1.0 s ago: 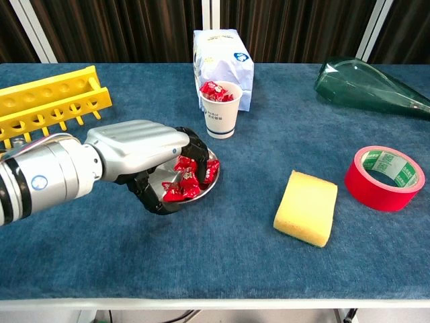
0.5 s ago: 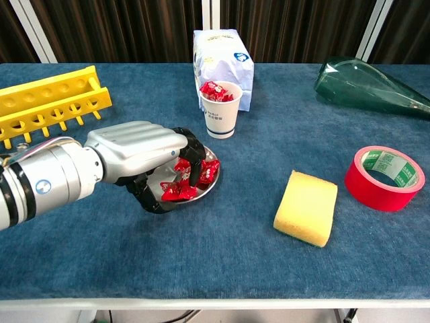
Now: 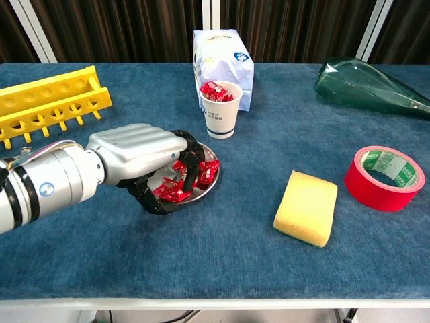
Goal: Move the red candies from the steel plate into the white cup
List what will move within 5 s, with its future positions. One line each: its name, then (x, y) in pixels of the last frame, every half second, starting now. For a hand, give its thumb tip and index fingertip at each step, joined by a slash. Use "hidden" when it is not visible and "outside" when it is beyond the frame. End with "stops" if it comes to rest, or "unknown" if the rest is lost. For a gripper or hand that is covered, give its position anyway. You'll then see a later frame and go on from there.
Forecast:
red wrapped candy: (179, 194) (176, 190) (176, 188) (175, 186) (178, 151) (195, 91) (216, 82) (224, 90) (231, 91) stops
red wrapped candy: (165, 188) (162, 183) stops
five-fingered robot hand: (174, 207)/(187, 190) (167, 199)/(183, 183) (166, 196)/(179, 183) (168, 193)/(175, 182) (173, 159)/(177, 148) (191, 98)/(194, 87) (214, 88)/(218, 76) (218, 96)/(224, 85) (208, 95)/(222, 77) (181, 107)/(195, 88) (138, 177)/(157, 155)

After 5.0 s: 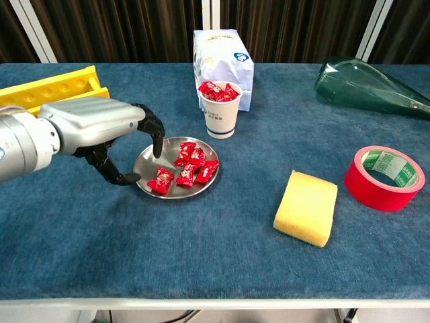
red wrapped candy: (161, 180) (161, 180) (161, 181) (163, 181) (165, 181) (168, 161) (187, 100) (205, 76) (213, 86) (215, 90) (215, 90)
five-fingered robot hand: (138, 177)/(157, 155) (146, 188)/(167, 166) (148, 187)/(169, 168) (151, 186)/(168, 172) (155, 185)/(168, 174) (160, 168)/(171, 152) (180, 107)/(189, 91) (201, 83)/(207, 68) (208, 93)/(214, 78) (206, 96)/(216, 75) (162, 96)/(180, 62)

